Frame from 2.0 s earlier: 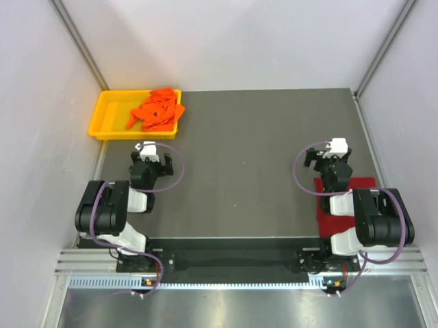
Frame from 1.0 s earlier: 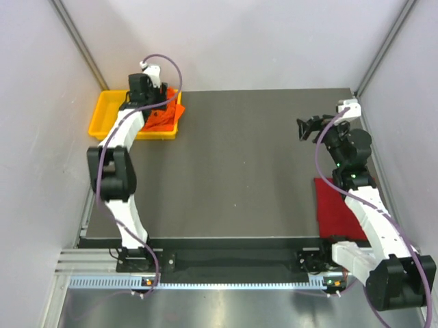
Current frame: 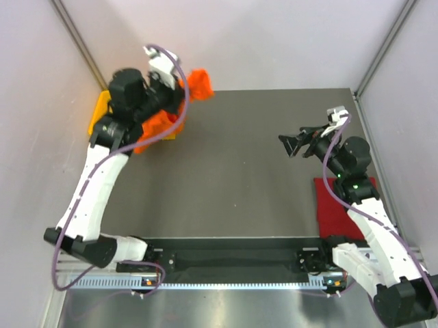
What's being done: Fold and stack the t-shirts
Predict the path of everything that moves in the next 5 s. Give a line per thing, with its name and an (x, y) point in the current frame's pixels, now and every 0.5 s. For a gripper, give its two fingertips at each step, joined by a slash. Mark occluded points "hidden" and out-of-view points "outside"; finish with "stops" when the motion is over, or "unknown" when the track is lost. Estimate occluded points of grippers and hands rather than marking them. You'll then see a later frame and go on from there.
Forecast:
orange t-shirt: (170, 113) (195, 146) (209, 164) (209, 164) (225, 156) (229, 135) (224, 155) (222, 153) (227, 159) (229, 160) (231, 162)
robot's left gripper: (187, 90)/(187, 91) (243, 142)/(253, 153) (205, 165)/(218, 181) (207, 189)/(215, 198) (205, 178)/(205, 178) (146, 107)/(146, 107) (148, 106)/(148, 106) (204, 87)/(205, 88) (192, 111)/(205, 120) (159, 135)/(170, 138) (167, 144)/(178, 147)
robot's right gripper: (280, 134)/(300, 128) (289, 141)/(308, 140) (275, 160)/(292, 159) (275, 164)/(291, 163) (286, 163)/(286, 163) (314, 114)/(314, 114) (294, 112)/(294, 112) (297, 140)/(297, 140) (317, 135)/(326, 139) (259, 115)/(272, 115) (263, 134)/(264, 134)

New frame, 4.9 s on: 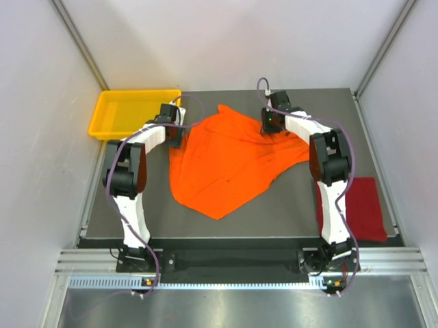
orange t-shirt: (229, 160) (242, 170) (246, 172) (246, 172) (246, 172) (247, 172) (247, 175) (247, 177) (247, 160) (248, 129) (237, 127)
robot's left gripper: (167, 144)/(177, 147) (167, 148)/(179, 152) (178, 143)/(189, 148) (187, 136)/(196, 145) (194, 146)/(194, 146) (189, 143)/(194, 148) (193, 125)/(202, 133) (194, 136)/(202, 143) (198, 151)/(198, 151) (176, 76)/(176, 76) (161, 93)/(161, 93)
robot's right gripper: (261, 133)/(265, 133) (292, 157)/(292, 157) (284, 117)/(298, 117) (254, 129)/(262, 128) (259, 125)/(260, 125) (274, 104)/(274, 104) (284, 145)/(284, 145) (284, 147)/(284, 147) (284, 146)/(284, 146) (295, 67)/(295, 67) (283, 98)/(284, 98)

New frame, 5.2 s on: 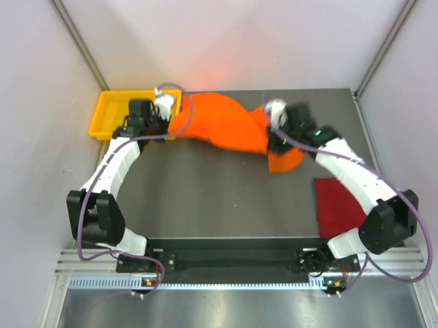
orange t-shirt: (233, 127) (234, 147) (235, 157) (232, 155) (240, 177) (242, 137) (244, 103) (250, 137) (245, 166) (244, 161) (244, 160)
robot's left gripper: (166, 131)/(166, 131) (160, 170)/(160, 170) (160, 180)/(160, 180) (155, 165)/(155, 165) (125, 137)/(125, 137) (151, 77)/(151, 77) (149, 47)/(149, 47) (169, 147)/(169, 147) (166, 192)/(166, 192) (167, 175)/(167, 175) (167, 170)/(167, 170)
robot's right gripper: (268, 147)/(269, 147) (261, 187)/(276, 183) (288, 201)/(298, 203) (300, 174)/(300, 174) (353, 154)/(354, 154) (328, 63)/(328, 63) (358, 32)/(358, 32) (317, 167)/(317, 167) (309, 191)/(309, 191) (310, 166)/(310, 166) (306, 161)/(306, 161)

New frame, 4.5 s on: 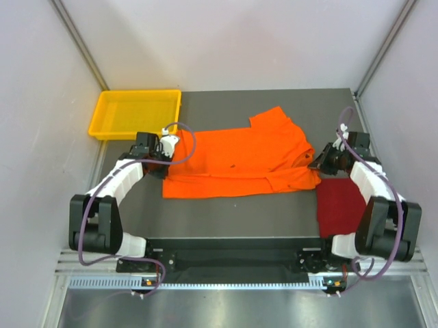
orange t-shirt: (244, 161) (244, 160) (244, 159) (244, 159) (243, 159) (234, 162) (233, 174) (231, 182) stops
robot's left gripper: (167, 174)/(167, 174) (167, 170)/(167, 170) (159, 160)/(166, 164) (170, 187)/(175, 196) (167, 189)/(167, 189) (148, 193)/(148, 193) (150, 207)/(150, 207) (148, 203)/(151, 219) (149, 182)/(159, 194) (152, 196)/(153, 197) (153, 195)/(153, 195)
robot's right gripper: (310, 166)/(310, 166) (305, 161)/(306, 161) (321, 153)/(329, 156) (312, 174)/(321, 178) (313, 178)/(314, 178) (296, 198)/(297, 198) (301, 219)/(301, 219) (308, 200)/(317, 206) (293, 205)/(299, 207) (288, 203)/(288, 203) (289, 196)/(289, 196)

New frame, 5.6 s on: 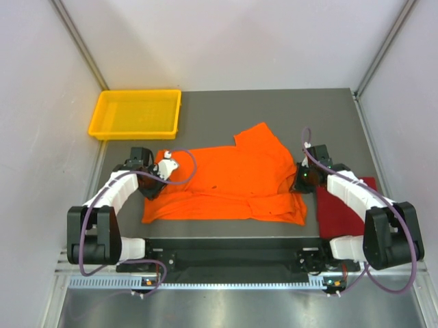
orange t-shirt: (231, 182) (231, 182) (231, 181) (230, 180) (230, 179) (230, 179) (229, 182) (227, 187) stops
robot's left gripper: (152, 191)/(157, 197) (154, 196)/(159, 202) (155, 197)/(155, 197) (155, 191)/(155, 191) (142, 186)/(152, 194) (142, 206)/(152, 214) (150, 210)/(150, 210) (144, 224)/(144, 224) (124, 176)/(141, 183) (135, 166)/(149, 166) (139, 161)/(151, 159)
robot's right gripper: (290, 190)/(290, 190) (290, 193)/(290, 193) (290, 192)/(290, 192) (291, 187)/(291, 187) (290, 178)/(303, 180) (292, 211)/(305, 217) (297, 220)/(297, 220) (299, 224)/(302, 225) (301, 170)/(318, 177) (275, 141)/(285, 143) (269, 147)/(270, 147)

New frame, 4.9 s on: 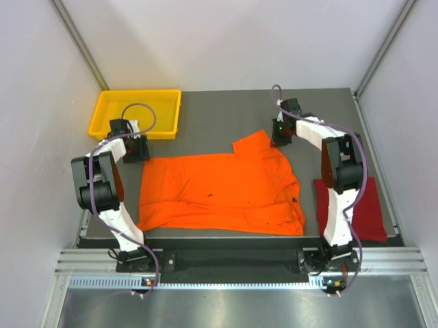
orange t-shirt: (226, 190) (226, 191) (224, 194) (222, 203) (221, 206) stops
robot's left gripper: (138, 161)/(151, 159) (150, 160)/(151, 160) (148, 160)/(148, 160) (143, 175)/(143, 175) (143, 178)/(143, 178) (129, 183)/(137, 189) (148, 168)/(154, 171) (146, 186)/(152, 189) (139, 181)/(147, 186) (138, 178)/(151, 183) (150, 186)/(150, 186)
robot's right gripper: (270, 146)/(272, 146) (267, 150)/(267, 150) (275, 153)/(275, 153) (288, 200)/(288, 200) (288, 207)/(288, 207) (291, 200)/(299, 203) (227, 173)/(227, 173) (215, 202)/(215, 202) (222, 199)/(223, 199) (285, 176)/(301, 180) (295, 187)/(295, 187)

